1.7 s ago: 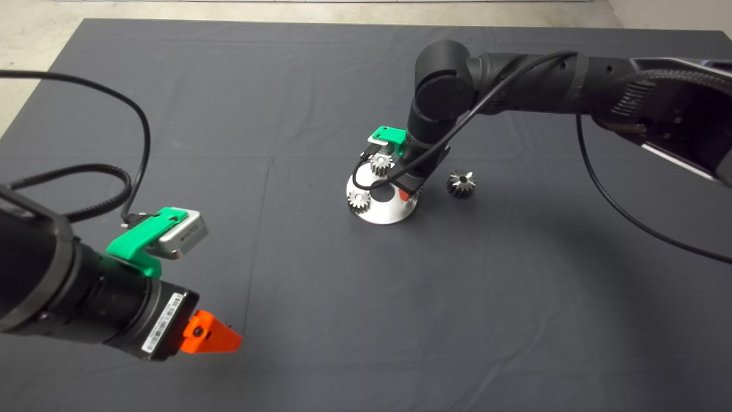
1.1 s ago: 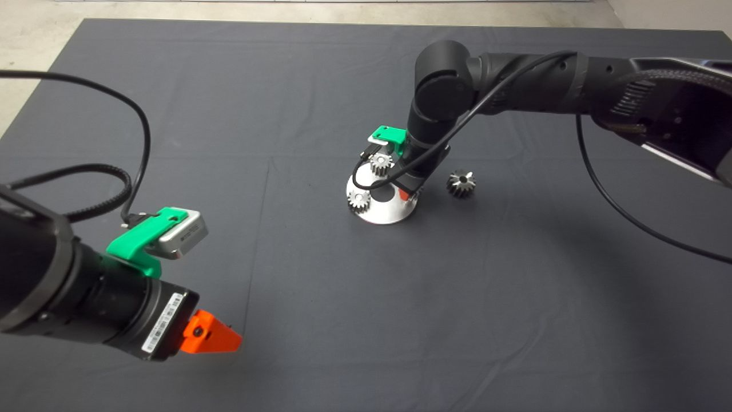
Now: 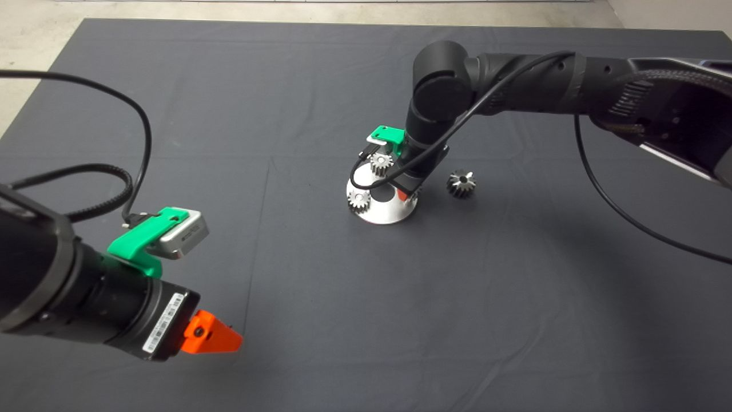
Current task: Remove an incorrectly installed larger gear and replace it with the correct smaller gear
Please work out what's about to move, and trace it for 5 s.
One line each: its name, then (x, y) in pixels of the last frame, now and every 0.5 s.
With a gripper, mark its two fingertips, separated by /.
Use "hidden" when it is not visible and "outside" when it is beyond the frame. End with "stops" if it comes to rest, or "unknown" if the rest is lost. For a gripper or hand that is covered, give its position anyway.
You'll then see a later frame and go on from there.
robot's left gripper: (175, 320)/(240, 342) (175, 320)/(240, 341) (178, 318)/(242, 339) (188, 310)/(252, 331) stops

